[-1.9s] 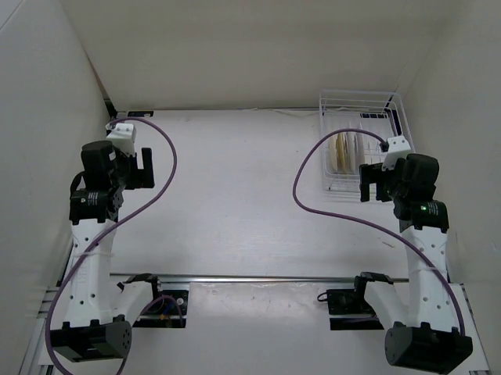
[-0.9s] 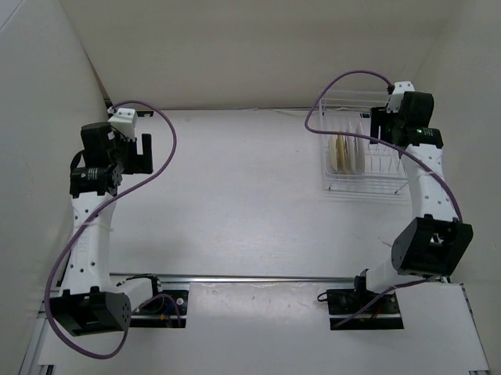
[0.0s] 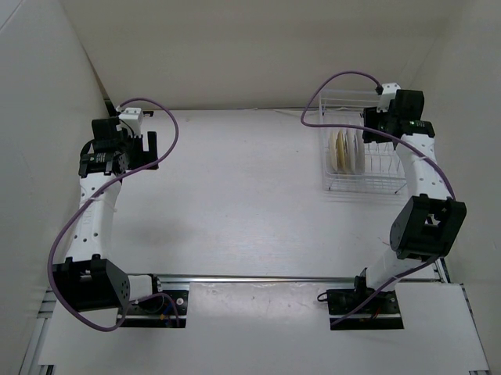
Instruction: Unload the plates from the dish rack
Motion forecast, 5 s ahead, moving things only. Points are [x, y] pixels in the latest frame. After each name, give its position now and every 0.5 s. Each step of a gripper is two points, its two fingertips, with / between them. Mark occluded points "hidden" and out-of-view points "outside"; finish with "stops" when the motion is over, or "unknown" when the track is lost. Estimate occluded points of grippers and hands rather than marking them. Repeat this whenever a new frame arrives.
white plate with orange sunburst: [359, 150] [359, 150] [359, 150] [359, 149] [359, 147] [370, 131] [360, 121] [326, 147] [305, 153] [280, 163] [260, 168]
robot's left gripper: [130, 158]/[157, 159] [130, 158]/[157, 159] [130, 158]/[157, 159] [130, 158]/[157, 159] [130, 158]/[157, 159] [128, 158]/[156, 159] [128, 158]/[156, 159] [134, 153]/[161, 155] [139, 154]/[165, 156] [161, 155]/[184, 160] [203, 163]/[212, 164]
robot's right gripper: [363, 136]/[380, 134] [359, 139]/[371, 138] [359, 143]/[365, 142] [358, 144]/[358, 144] [359, 143]/[359, 143] [363, 129]/[363, 129] [369, 113]/[369, 113] [312, 162]/[312, 162] [304, 167]/[304, 167] [284, 185]/[284, 185] [269, 188]/[269, 188]

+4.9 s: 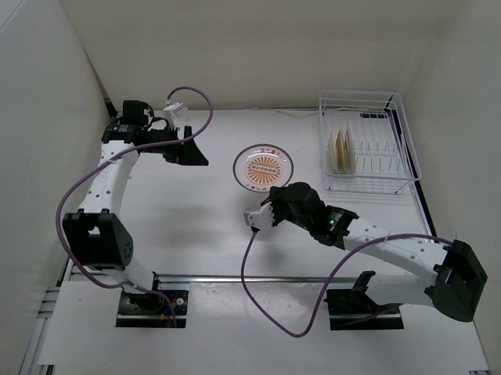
white plate with orange sunburst: [263, 168] [248, 168] [237, 169] [234, 171] [214, 167] [184, 164] [171, 170] [167, 175] stops
robot's left gripper: [196, 159]/[208, 162] [212, 171]/[216, 164] [214, 170]/[216, 166] [214, 169]/[214, 169] [209, 167]/[209, 167] [162, 169]/[162, 168] [156, 179]/[156, 179] [151, 181]/[151, 181] [144, 189]/[150, 180] [126, 179]/[138, 168] [159, 160]/[174, 159]
robot's right gripper: [271, 188]/[271, 188] [254, 190]/[254, 190] [247, 189]/[247, 189] [240, 194]/[240, 194] [257, 181]/[261, 158] [302, 154]/[319, 135] [336, 143]/[360, 127] [338, 145]/[363, 130] [337, 145]/[362, 131] [344, 160]/[368, 144] [349, 138]/[373, 133]

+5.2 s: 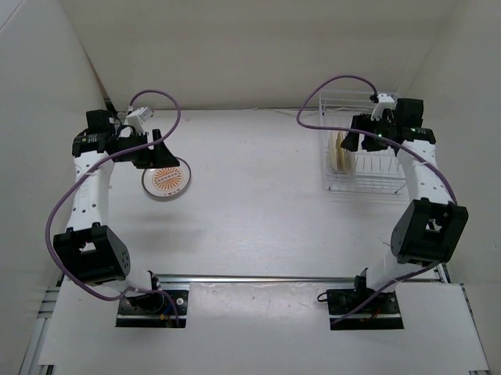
white plate with dark line pattern: [350, 149] [350, 149] [350, 149] [350, 149] [354, 131] [325, 133] [306, 159] [283, 162] [256, 166] [236, 177] [224, 182]
robot's left gripper: [165, 163]/[179, 162] [165, 164]/[179, 164] [166, 166]/[179, 166] [166, 166]/[179, 165] [165, 166]/[180, 165] [166, 165]/[182, 163] [173, 165]/[185, 161] [179, 172]/[189, 165] [187, 176]/[194, 165] [192, 172]/[197, 161] [192, 171]/[197, 160]
robot's right gripper: [341, 144]/[360, 143] [344, 143]/[357, 143] [347, 144]/[355, 144] [350, 143]/[350, 143] [353, 128]/[353, 128] [323, 140]/[323, 140] [302, 174]/[302, 174] [287, 176]/[287, 176] [259, 187]/[259, 187] [238, 197]/[238, 197] [228, 201]/[228, 201]

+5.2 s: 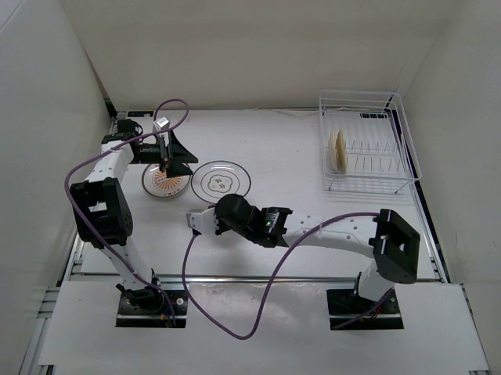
white plate with dark line pattern: [221, 182] [216, 177] [211, 173] [212, 172] [211, 167] [202, 164] [194, 160] [162, 159] [158, 166] [159, 173] [160, 175]
robot's left gripper: [193, 171]/[198, 160] [195, 173]/[199, 162] [195, 174]/[199, 162] [195, 174]/[199, 162] [195, 171]/[195, 170] [195, 172]/[195, 171] [179, 164]/[179, 163] [144, 169]/[145, 168] [144, 174]/[144, 173] [144, 180]/[144, 179] [146, 184]/[149, 178]
robot's right gripper: [225, 201]/[225, 201] [221, 195]/[221, 195] [215, 194]/[215, 194] [215, 193]/[215, 193] [216, 192]/[216, 192] [220, 199]/[219, 183] [246, 178]/[257, 154] [319, 151]/[344, 131] [329, 152]/[355, 133] stops

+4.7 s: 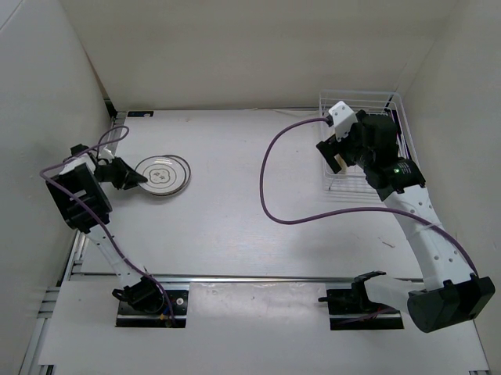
small tan floral plate: [341, 152] [341, 152] [341, 152] [341, 152] [341, 152] [341, 152] [341, 152] [341, 152] [341, 150] [356, 131] [330, 129]
robot's left gripper: [146, 182]/[147, 179] [144, 185]/[148, 178] [135, 186]/[149, 174] [119, 159]/[139, 150] [128, 156]/[154, 156] [137, 160]/[162, 161] [137, 160]/[163, 161] [139, 161]/[163, 161] [139, 161]/[164, 161] [139, 160]/[164, 160] [144, 159]/[168, 160]
robot's right gripper: [329, 153]/[354, 134] [329, 156]/[354, 137] [330, 161]/[355, 143] [339, 158]/[366, 154] [343, 142]/[357, 144] [339, 143]/[350, 145] [338, 142]/[346, 143] [338, 140]/[344, 141] [339, 140]/[339, 140] [350, 124]/[350, 124] [329, 121]/[329, 121]

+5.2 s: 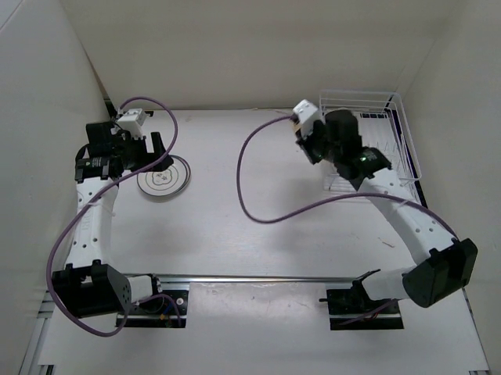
small tan floral plate: [308, 134] [288, 170] [270, 168] [245, 170] [231, 172] [224, 166] [216, 166] [208, 166] [213, 156] [236, 161] [243, 174]
robot's left gripper: [149, 160]/[173, 160] [181, 174]/[194, 170] [192, 181]/[199, 170] [202, 170]/[208, 159] [208, 171]/[213, 159] [213, 166]/[213, 166] [212, 167]/[212, 166] [192, 167]/[192, 166] [198, 152]/[198, 151] [233, 160]/[233, 160] [231, 172]/[235, 170]
robot's right gripper: [301, 145]/[301, 145] [283, 189]/[283, 189] [263, 184]/[263, 184] [241, 189]/[241, 189] [225, 189]/[225, 189] [216, 186]/[216, 186] [230, 206]/[233, 177] [271, 152]/[291, 128] [320, 138]/[348, 120] [324, 148]/[351, 130] [324, 148]/[350, 131]

